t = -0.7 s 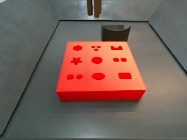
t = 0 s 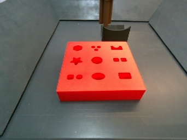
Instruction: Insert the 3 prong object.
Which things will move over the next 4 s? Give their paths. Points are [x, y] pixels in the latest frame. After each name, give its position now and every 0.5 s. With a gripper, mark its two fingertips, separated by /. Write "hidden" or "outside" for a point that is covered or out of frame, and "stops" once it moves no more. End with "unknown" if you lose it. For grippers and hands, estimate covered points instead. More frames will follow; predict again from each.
brown three-prong peg: [106, 6] [105, 13] [104, 19] [102, 23] [100, 27] [97, 30] [94, 32] [97, 34] [95, 40]
robot gripper: outside outside [96, 16]/[112, 19] [94, 20]/[110, 23] [91, 25]/[107, 27] [89, 28]/[104, 31] [86, 29]/[101, 32] [89, 32]/[104, 34] [88, 38]/[102, 41]

